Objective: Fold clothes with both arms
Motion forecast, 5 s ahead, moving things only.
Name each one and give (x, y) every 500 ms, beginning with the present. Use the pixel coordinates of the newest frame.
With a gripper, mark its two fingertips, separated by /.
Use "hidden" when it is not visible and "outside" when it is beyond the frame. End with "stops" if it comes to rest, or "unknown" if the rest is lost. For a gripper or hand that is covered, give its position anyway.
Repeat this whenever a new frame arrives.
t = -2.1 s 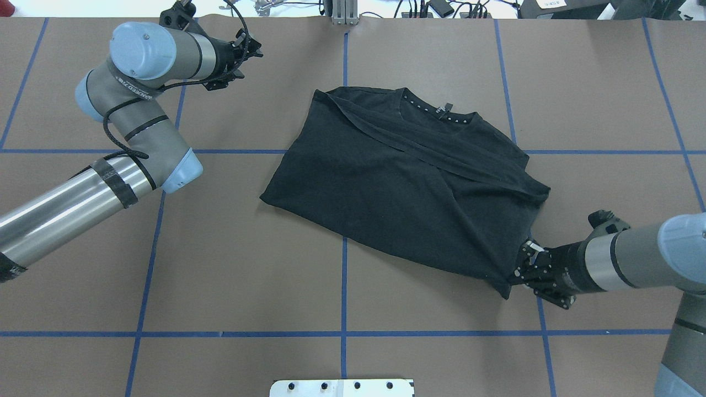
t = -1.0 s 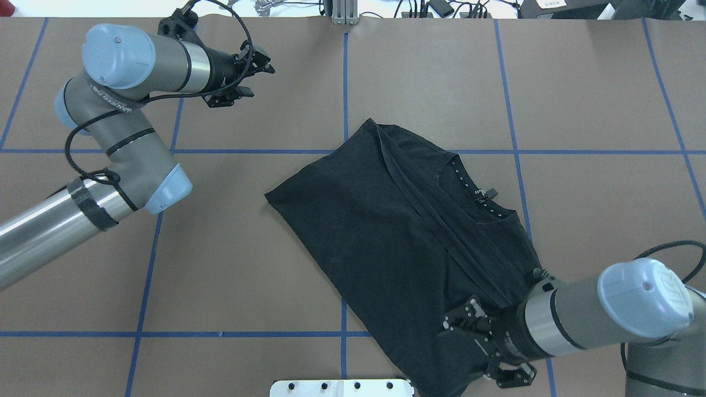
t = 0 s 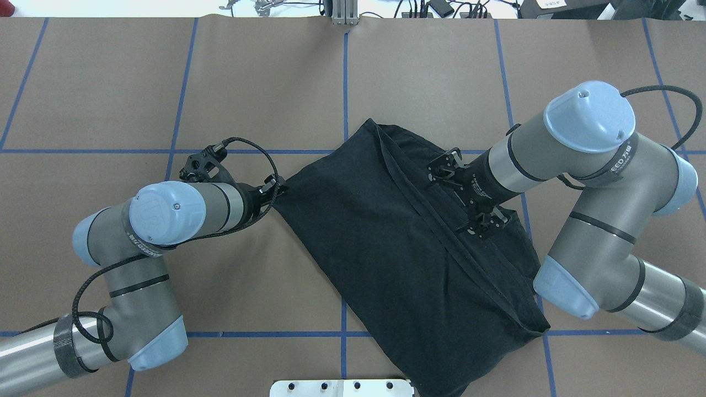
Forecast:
black t-shirt: (409, 251) (409, 251) (409, 251) (409, 251) (403, 239) (396, 225) (390, 210) (384, 194) stops
robot's left gripper: (261, 210)/(284, 191) (262, 218)/(284, 201) (264, 207)/(286, 192) (267, 195)/(286, 182) (275, 180)/(275, 179) (278, 121)/(279, 121) (304, 63)/(304, 62) (313, 49)/(319, 46) (282, 27)/(312, 16) (239, 55)/(272, 44) (215, 75)/(248, 65)
robot's right gripper: (428, 190)/(457, 229) (430, 188)/(459, 226) (430, 190)/(459, 228) (431, 192)/(460, 231) (431, 193)/(460, 231) (432, 190)/(461, 228) (435, 185)/(464, 223) (434, 170)/(461, 208) (403, 161)/(431, 199) (383, 240)/(426, 256) (399, 279)/(438, 274)

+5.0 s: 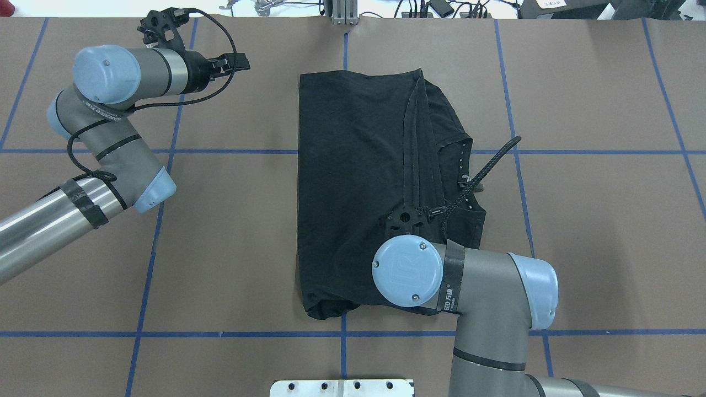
black t-shirt: (383, 191) (383, 191) (383, 191) (383, 191) (388, 196) (393, 202) stops
robot's right gripper: (399, 279)/(438, 274) (406, 285)/(434, 277) (411, 283)/(429, 278) (419, 271)/(419, 271) (463, 272)/(463, 272) (476, 295)/(478, 295) (466, 282)/(501, 282) (462, 255)/(509, 253) (423, 200)/(465, 199) (440, 169)/(480, 165) (462, 166)/(503, 165)

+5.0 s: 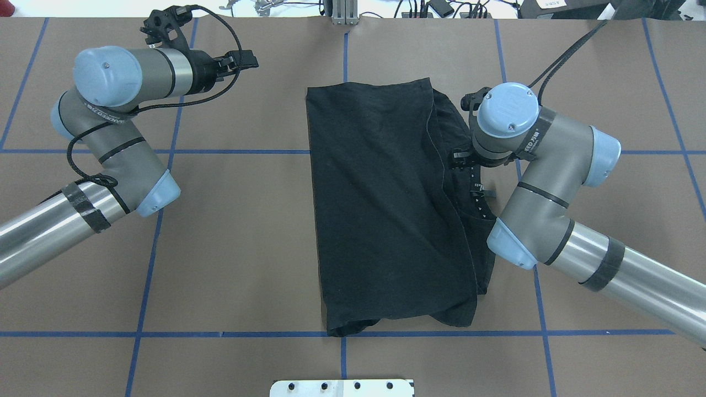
black t-shirt: (396, 205) (396, 205) (396, 205) (396, 205) (396, 205) (396, 205) (396, 205) (396, 205) (400, 214) (400, 219) (400, 219)
robot's left gripper: (223, 75)/(255, 63) (223, 76)/(256, 63) (224, 76)/(256, 63) (225, 75)/(257, 62) (225, 75)/(257, 62) (226, 75)/(258, 61) (227, 75)/(258, 61) (229, 74)/(261, 59) (247, 125)/(273, 101) (279, 244)/(304, 217) (295, 317)/(323, 295)
robot's right gripper: (463, 167)/(503, 164) (447, 171)/(484, 194) (453, 216)/(480, 251) (463, 257)/(491, 291) (460, 279)/(486, 308) (466, 284)/(485, 306) (475, 294)/(475, 294) (475, 294)/(475, 294) (480, 309)/(480, 309) (474, 323)/(475, 323) (473, 322)/(473, 323)

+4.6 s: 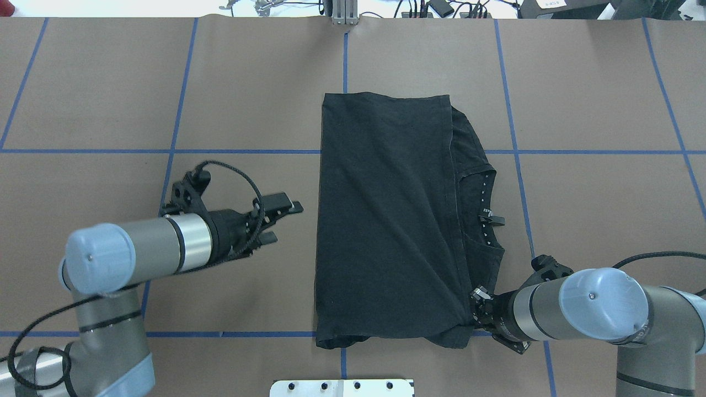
black t-shirt: (400, 219) (400, 219) (400, 219) (400, 219) (400, 219) (400, 219) (400, 222) (399, 216) (398, 201) (398, 183) (398, 165)
robot's left gripper: (283, 258)/(308, 232) (296, 323)/(325, 301) (307, 344)/(334, 325) (311, 342)/(334, 325) (318, 339)/(338, 324) (329, 326)/(330, 325) (322, 322)/(322, 322) (319, 316)/(320, 315) (323, 217)/(323, 217) (312, 141)/(313, 141) (305, 97)/(314, 88)
robot's right gripper: (474, 323)/(474, 323) (473, 322)/(473, 323) (475, 320)/(475, 320) (475, 319)/(476, 320) (476, 318)/(476, 318) (476, 317)/(477, 318) (478, 314)/(479, 315) (487, 302)/(487, 302) (479, 227)/(479, 228) (467, 150)/(467, 150) (455, 110)/(461, 117)

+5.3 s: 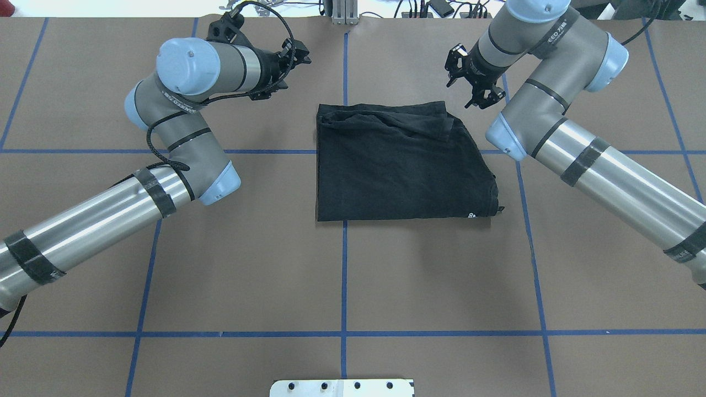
robot's left gripper: (288, 82)/(307, 62) (254, 67)/(284, 45) (109, 51)/(148, 62) outside outside outside outside outside outside stops
robot's right gripper: (450, 87)/(466, 106) (465, 63)/(494, 89) (578, 69)/(620, 69) (679, 122)/outside outside outside outside outside outside stops

